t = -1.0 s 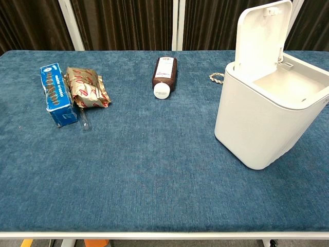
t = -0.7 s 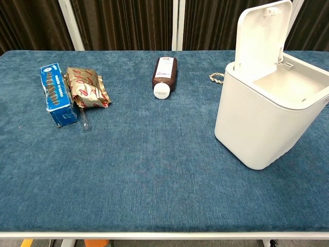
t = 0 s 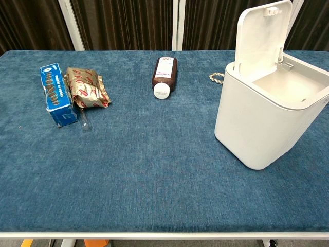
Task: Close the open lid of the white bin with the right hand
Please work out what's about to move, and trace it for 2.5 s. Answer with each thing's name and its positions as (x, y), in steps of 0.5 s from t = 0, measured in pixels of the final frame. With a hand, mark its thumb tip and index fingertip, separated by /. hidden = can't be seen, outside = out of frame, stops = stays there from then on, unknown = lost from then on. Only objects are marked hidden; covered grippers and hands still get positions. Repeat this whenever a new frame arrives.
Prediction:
white bin lid: (262, 41) (262, 41) (262, 41) (277, 44) (284, 76) (281, 78)
black five-fingered robot hand: outside (310, 3)/(306, 0) (293, 2)/(256, 4) (283, 10)/(256, 5) (296, 78)/(273, 46) (290, 86)/(272, 58)

